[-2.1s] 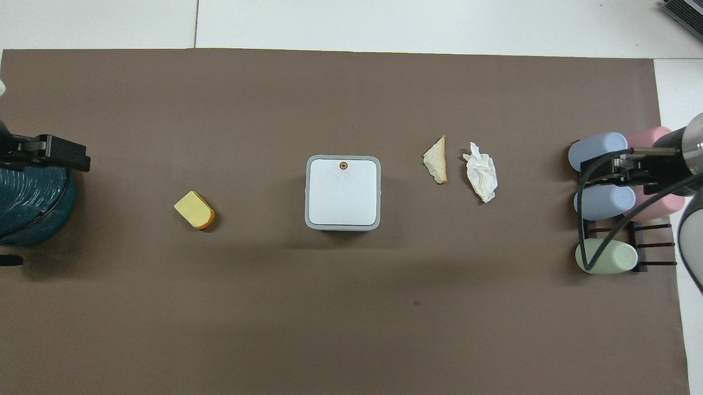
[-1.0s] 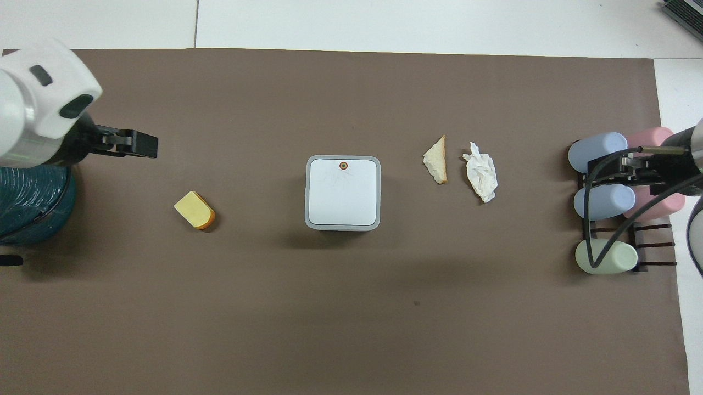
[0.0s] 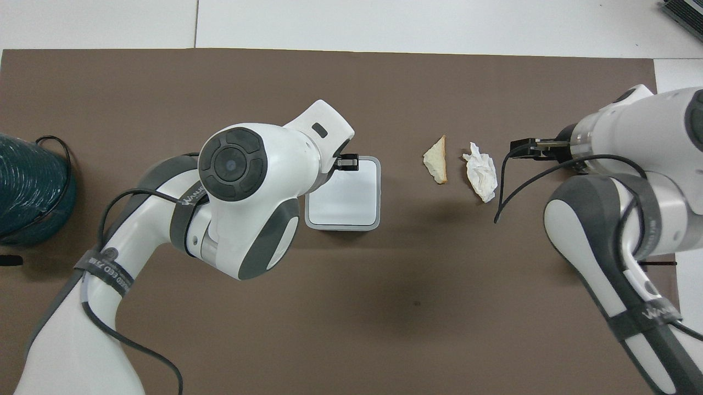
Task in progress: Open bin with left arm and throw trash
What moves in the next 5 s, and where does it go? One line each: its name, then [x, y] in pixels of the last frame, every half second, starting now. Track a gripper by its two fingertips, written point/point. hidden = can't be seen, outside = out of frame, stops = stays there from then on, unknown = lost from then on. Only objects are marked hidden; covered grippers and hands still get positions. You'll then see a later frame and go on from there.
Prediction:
yellow bread chunk: hidden hidden hidden [194, 210] [194, 210] [194, 210] [195, 211] [195, 202] [199, 188] [242, 190] [312, 193]
crumpled white tissue: [480, 172] [480, 172] [480, 172] [480, 172] [472, 166] [418, 136] [379, 144] [351, 175] [347, 193] stops
robot's left gripper: [332, 159]/[331, 159] [343, 171]/[342, 171] [344, 173]/[343, 173] [277, 133]/[275, 133] [226, 137]/[197, 141] [202, 167]/[163, 173] [212, 198]/[175, 204] [205, 197]/[187, 199] [202, 170]/[197, 171] [292, 181]/[287, 181] [339, 172]/[334, 172]
robot's right gripper: [564, 156]/[518, 153] [516, 155]/[477, 155] [510, 168]/[472, 168] [499, 170]/[473, 170] [470, 163]/[470, 163] [425, 131]/[424, 131] [370, 149]/[369, 148] [359, 177]/[350, 176] [388, 167]/[348, 160] [454, 130]/[418, 121] [456, 137]/[422, 132]

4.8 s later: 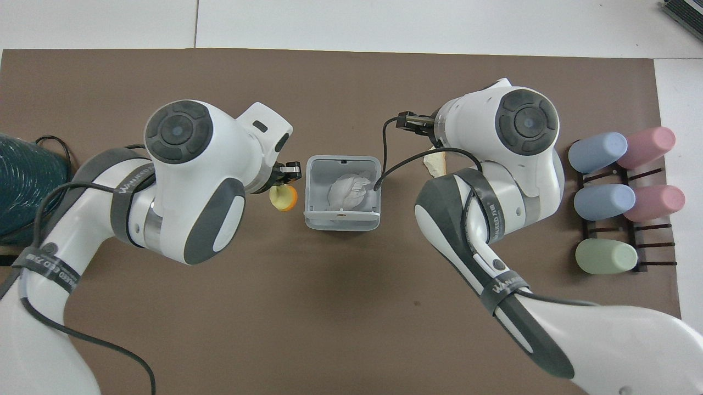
yellow bread chunk: [283, 195] [343, 190] [333, 193] [325, 196] stops
triangular white bread slice: [436, 160] [436, 160] [436, 160] [436, 160] [430, 157] [377, 160] [349, 188] stops
robot's left gripper: [326, 176]/[321, 177] [346, 168]/[325, 170] [341, 153]/[295, 159] [189, 120]/[136, 124] [97, 148]/[30, 137] [112, 136]/[50, 129] [113, 145]/[54, 141] [113, 154]/[54, 151] stops
robot's right gripper: [458, 135]/[424, 127] [457, 140]/[425, 135] [447, 142]/[425, 138] [438, 139]/[433, 138] [445, 114]/[441, 113] [382, 129]/[378, 129] [357, 157]/[350, 156] [372, 160]/[340, 155] [431, 134]/[385, 120] [555, 131]/[501, 118] [620, 152]/[560, 143]

